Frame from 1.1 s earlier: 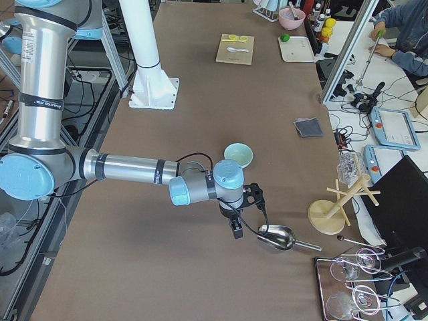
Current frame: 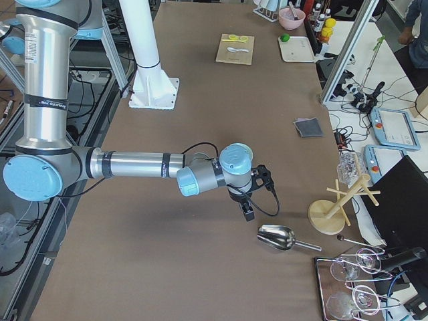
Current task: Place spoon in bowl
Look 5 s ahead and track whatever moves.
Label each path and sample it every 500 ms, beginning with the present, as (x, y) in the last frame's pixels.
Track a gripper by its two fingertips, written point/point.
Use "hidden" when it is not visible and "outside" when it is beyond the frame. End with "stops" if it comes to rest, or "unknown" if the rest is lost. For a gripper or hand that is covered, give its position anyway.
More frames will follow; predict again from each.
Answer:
light green bowl: (238, 155) (238, 155) (238, 155) (239, 153) (240, 150) (241, 147) (237, 126) (232, 100) (225, 92) stops
white spoon: (237, 50) (237, 50) (237, 50) (237, 50) (237, 50) (237, 50) (237, 50) (237, 50) (237, 50) (234, 59) (230, 69)
left gripper: (250, 220)/(248, 215) (251, 204)/(249, 199) (251, 188)/(251, 183) (249, 178)/(249, 174) (247, 169)/(246, 166) (245, 161)/(244, 157) (240, 136)/(239, 133) (234, 107)/(233, 104) (227, 99)/(226, 97) (228, 106)/(227, 103) (231, 115)/(230, 112)
right gripper: outside outside (247, 19)/(247, 17) (246, 25)/(246, 22) (246, 32)/(246, 29) (245, 39)/(245, 36) (243, 45)/(244, 42) (241, 51)/(242, 48) (241, 52)/(241, 50) (239, 60)/(239, 58) (236, 70)/(236, 68)

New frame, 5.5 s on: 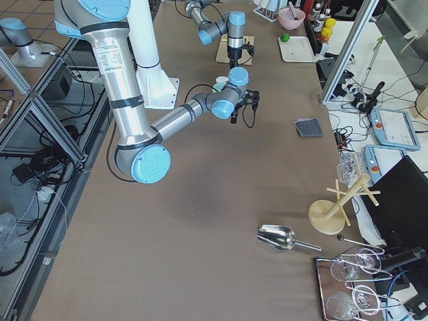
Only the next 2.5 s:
white spoon: (227, 79) (228, 86) (228, 89) stops
left gripper: (233, 124)/(233, 120) (240, 142)/(240, 138) (249, 165)/(249, 161) (252, 181)/(252, 177) (250, 191)/(250, 186) (248, 200)/(248, 196)
right gripper: (233, 80)/(233, 78) (238, 63)/(238, 61) (243, 35)/(243, 32) outside outside outside

